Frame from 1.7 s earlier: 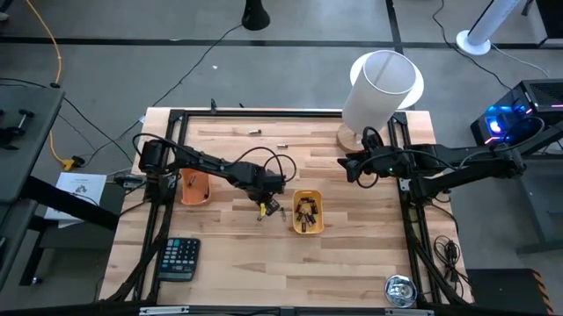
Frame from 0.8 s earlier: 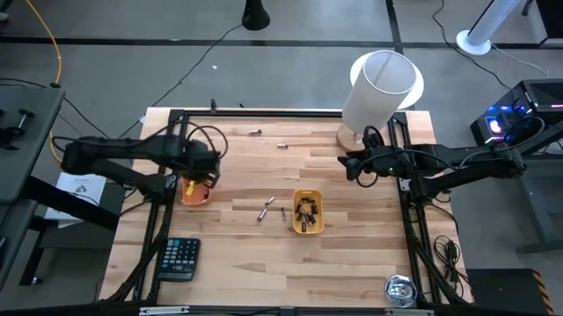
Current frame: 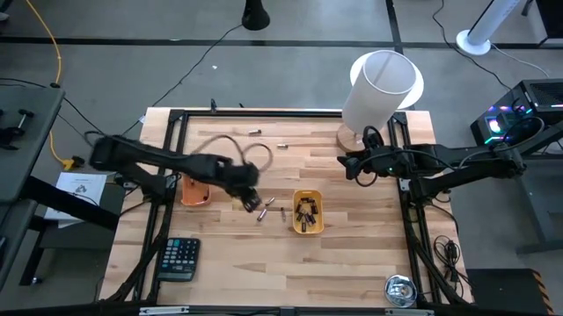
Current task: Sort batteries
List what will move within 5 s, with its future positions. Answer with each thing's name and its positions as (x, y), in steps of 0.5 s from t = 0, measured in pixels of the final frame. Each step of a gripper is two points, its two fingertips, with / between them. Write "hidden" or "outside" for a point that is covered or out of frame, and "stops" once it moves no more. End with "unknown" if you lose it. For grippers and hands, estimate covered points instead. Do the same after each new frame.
silver battery: (269, 200) hidden hidden hidden hidden hidden (201, 189) (201, 190) (201, 190) hidden hidden
silver battery: (261, 214) (261, 214) (261, 214) (261, 214) (261, 214) (261, 214) hidden hidden hidden hidden (196, 198)
robot's left gripper: (252, 190)/(256, 196) (270, 196)/(274, 202) (263, 194)/(264, 195) (212, 168)/(213, 168) (198, 181)/(202, 183) (241, 189)/(246, 193) (264, 205)/(269, 212) (257, 209)/(263, 216) (251, 201)/(252, 203) (198, 186)/(200, 187) (196, 184)/(204, 189)

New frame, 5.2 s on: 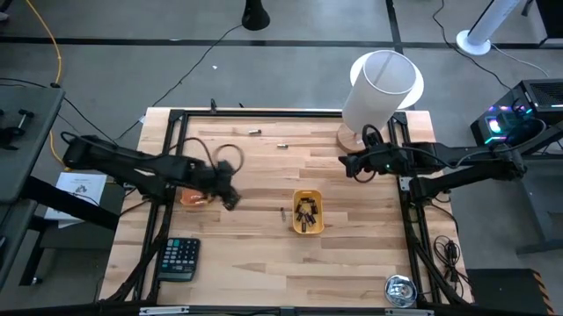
slim gray battery: (283, 213) (283, 213) hidden hidden hidden (272, 170) hidden hidden hidden hidden hidden
robot's left gripper: (233, 188)/(238, 194) (282, 203)/(276, 210) (288, 209)/(280, 215) (272, 210)/(272, 211) (246, 166)/(246, 166) (207, 174)/(207, 175) (250, 161)/(252, 166) (266, 150)/(268, 159) (259, 162)/(259, 163) (236, 158)/(237, 159) (196, 182)/(197, 182)

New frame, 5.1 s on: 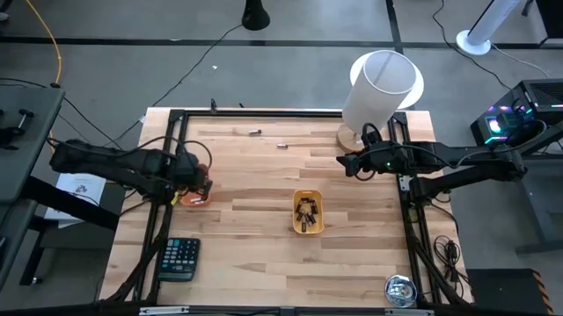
robot's left gripper: (196, 182)/(198, 183) (213, 174)/(220, 179) (250, 123)/(254, 131) (252, 120)/(253, 128) (252, 126)/(253, 133) (252, 137)/(252, 138) (250, 113)/(251, 114) (224, 146)/(226, 147) (186, 184)/(190, 185) (223, 164)/(234, 169) (274, 127)/(273, 139)
robot's right gripper: (337, 158)/(345, 155) (337, 158)/(344, 156) (335, 157)/(342, 155) (334, 155)/(341, 153) (329, 153)/(337, 153) (326, 153)/(333, 153) (326, 155)/(333, 153) (324, 165)/(330, 160) (324, 166)/(330, 160) (322, 166)/(328, 160) (317, 156)/(321, 151)

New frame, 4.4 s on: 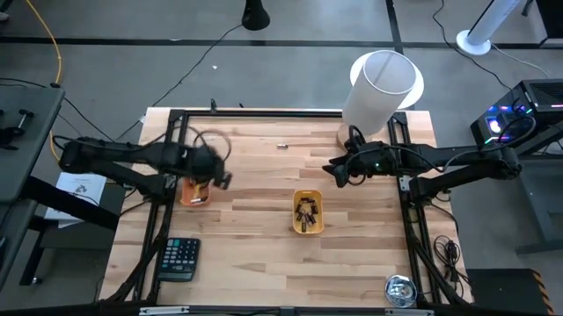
orange tray: (195, 184) (195, 184) (195, 184) (195, 184) (195, 184) (195, 184) (195, 184) (195, 184) (195, 184) (211, 186) (244, 195)
robot's left gripper: (210, 173)/(222, 178) (265, 130)/(266, 142) (280, 135)/(279, 144) (283, 141)/(281, 149) (275, 142)/(275, 143) (249, 133)/(249, 133) (204, 168)/(205, 169) (195, 169)/(203, 175) (201, 188)/(201, 188) (221, 193)/(221, 193) (270, 200)/(270, 201)
robot's right gripper: (323, 167)/(329, 161) (317, 157)/(321, 153) (318, 149)/(323, 148) (317, 158)/(322, 156) (317, 158)/(322, 155) (320, 157)/(324, 153) (319, 160)/(323, 155) (319, 165)/(323, 162) (322, 164)/(326, 162) (321, 174)/(325, 170) (338, 177)/(343, 171)

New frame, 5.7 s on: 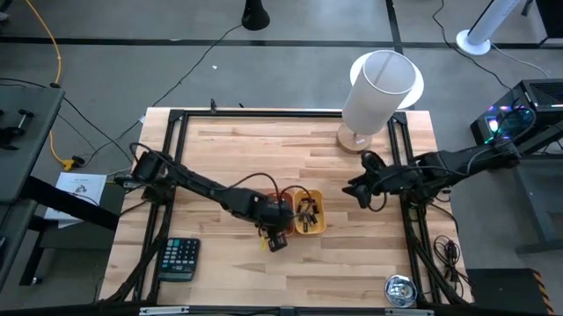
robot's left gripper: (284, 228)/(284, 228) (251, 205)/(251, 205) (258, 210)/(258, 210) (265, 206)/(265, 206) (245, 196)/(245, 196) (249, 187)/(249, 187) (243, 164)/(243, 164) (237, 162)/(237, 162) (232, 166)/(232, 166) stops
robot's right gripper: (343, 189)/(348, 182) (340, 216)/(347, 208) (336, 213)/(336, 213) (320, 209)/(320, 209) (341, 202)/(341, 202) (353, 194)/(353, 194) (365, 177)/(365, 177) (352, 179)/(352, 179) (351, 171)/(351, 171) (348, 162)/(348, 162) (355, 167)/(355, 167)

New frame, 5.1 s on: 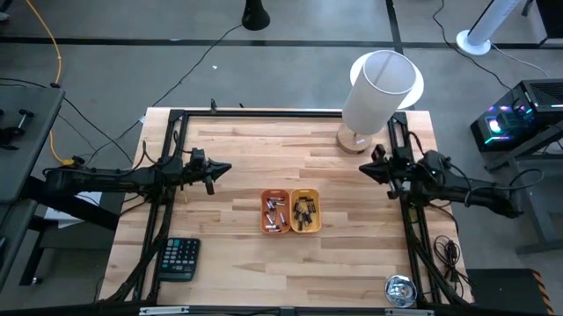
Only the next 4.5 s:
robot's left gripper: (232, 165)/(232, 165) (232, 165)/(232, 165) (232, 165)/(232, 165) (232, 165)/(232, 165) (231, 166)/(231, 166) (217, 157)/(217, 157) stops
robot's right gripper: (359, 167)/(359, 167) (354, 167)/(354, 167) (350, 174)/(350, 174) (349, 177)/(349, 177) (355, 172)/(355, 172) stops

